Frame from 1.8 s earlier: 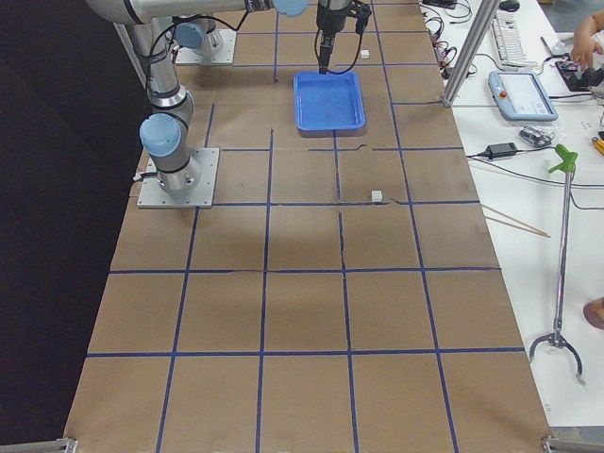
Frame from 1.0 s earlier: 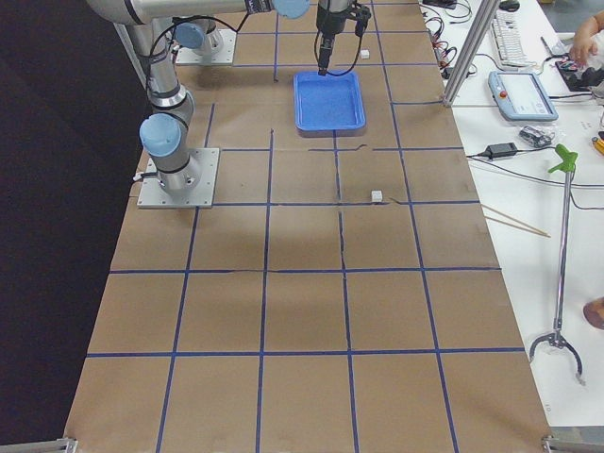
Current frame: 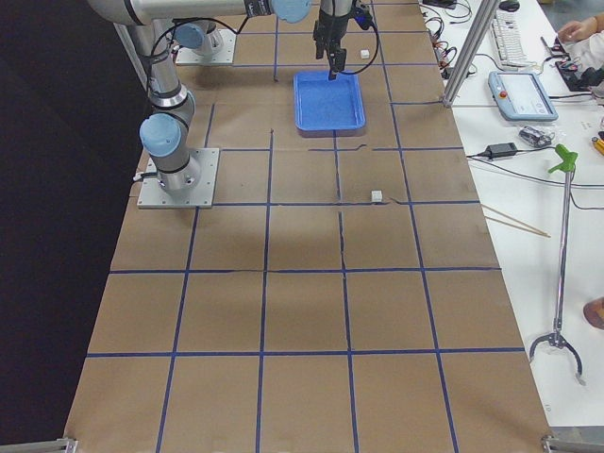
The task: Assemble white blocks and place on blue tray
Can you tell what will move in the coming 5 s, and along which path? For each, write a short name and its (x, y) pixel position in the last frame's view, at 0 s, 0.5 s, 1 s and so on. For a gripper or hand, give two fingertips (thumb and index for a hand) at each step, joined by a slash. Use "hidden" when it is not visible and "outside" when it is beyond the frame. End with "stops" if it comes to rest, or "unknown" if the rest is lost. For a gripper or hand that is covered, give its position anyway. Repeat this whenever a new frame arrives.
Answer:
human hand: (568, 39)/(559, 39) (568, 39)/(558, 39) (567, 40)/(558, 40) (567, 41)/(558, 42) (567, 42)/(558, 44) (567, 42)/(558, 45) (568, 42)/(559, 45) (570, 45)/(562, 48) (578, 52)/(570, 56) (586, 59)/(578, 64) (586, 59)/(579, 64)
robot's right gripper: (320, 61)/(332, 80) (322, 83)/(346, 97) (334, 118)/(364, 125) (345, 149)/(375, 150) (360, 165)/(388, 165) (362, 185)/(389, 184) (358, 198)/(383, 196) (354, 199)/(379, 198) (360, 197)/(377, 196) (365, 197)/(376, 196) (373, 194)/(383, 193)

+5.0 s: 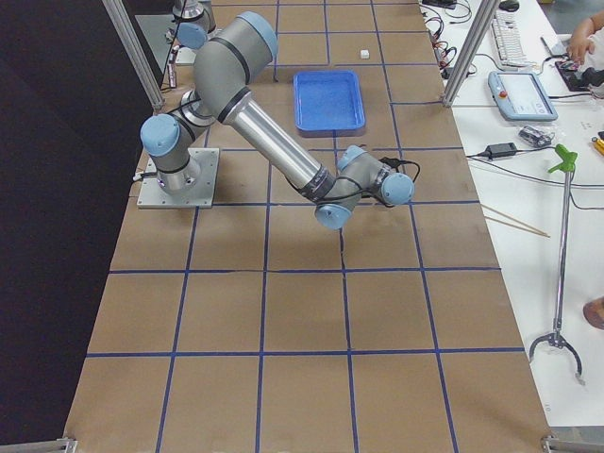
white block: (364, 54) (364, 54) (364, 54) (364, 54) (365, 52) (360, 56) (344, 72) (330, 84) (322, 87) hidden hidden
human hand: (586, 59)/(579, 64) (585, 59)/(579, 64) (585, 59)/(579, 64) (585, 59)/(579, 64) (585, 59)/(579, 64) (585, 59)/(579, 64) (585, 59)/(579, 64) (585, 59)/(579, 64) (585, 59)/(579, 64) (582, 54)/(575, 59) (579, 50)/(571, 53)
robot's left gripper: outside (350, 6)/(352, 17) (366, 35)/(369, 46) (366, 46)/(369, 57) (365, 53)/(367, 58) (366, 54)/(365, 58) (350, 73)/(345, 77) (332, 90)/(324, 91) (326, 97)/(318, 97) (326, 102)/(318, 102) (330, 99)/(315, 100)
robot's right gripper: (373, 193)/(384, 192) (371, 167)/(381, 167) (347, 139)/(358, 138) (335, 132)/(346, 131) stops

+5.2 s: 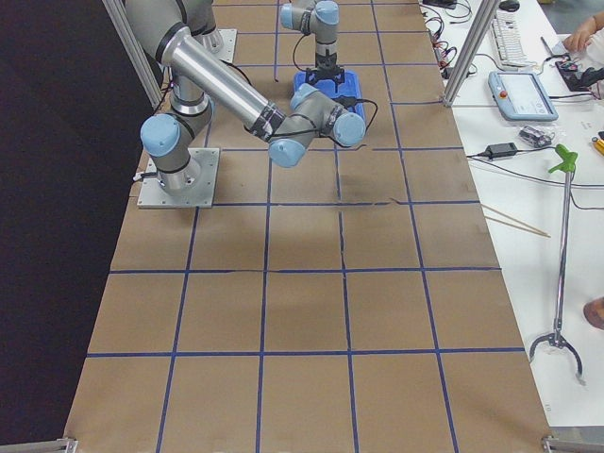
human hand: (578, 48)/(569, 50) (570, 45)/(560, 44) (565, 42)/(553, 40) (566, 39)/(553, 37) (566, 37)/(554, 35) (566, 35)/(554, 33) (565, 35)/(553, 35) (567, 39)/(556, 40) (568, 44)/(559, 44) (578, 40)/(570, 42) (587, 28)/(578, 28)
robot's left gripper: (335, 92)/(314, 93) (335, 66)/(313, 68) (331, 37)/(310, 42) (325, 8)/(312, 18) outside/(316, 5) outside/(317, 2) stops
robot's right gripper: (333, 132)/(343, 132) (333, 126)/(343, 125) (334, 112)/(343, 111) (326, 101)/(335, 101) (323, 103)/(331, 103) stops

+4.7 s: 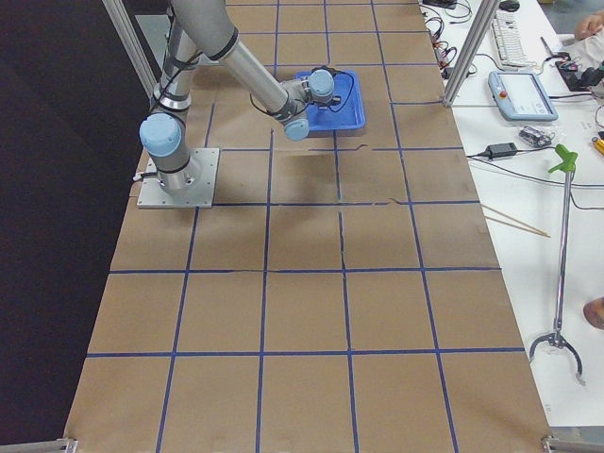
human hand: (584, 36)/(577, 39) (589, 23)/(579, 21) (588, 23)/(579, 21) (588, 24)/(578, 23) (586, 29)/(577, 28) (582, 33)/(572, 32) (575, 37)/(565, 35) (569, 42)/(559, 39) (566, 42)/(555, 40) stops
robot's left gripper: outside/(319, 0) outside/(319, 0) outside outside stops
robot's right gripper: (319, 105)/(327, 105) (318, 104)/(327, 105) (318, 104)/(326, 104) (318, 104)/(326, 104) (317, 104)/(326, 104) (317, 103)/(326, 104) (314, 102)/(331, 104) (315, 98)/(336, 101) (315, 95)/(337, 102) (321, 85)/(338, 100) (327, 73)/(334, 92)

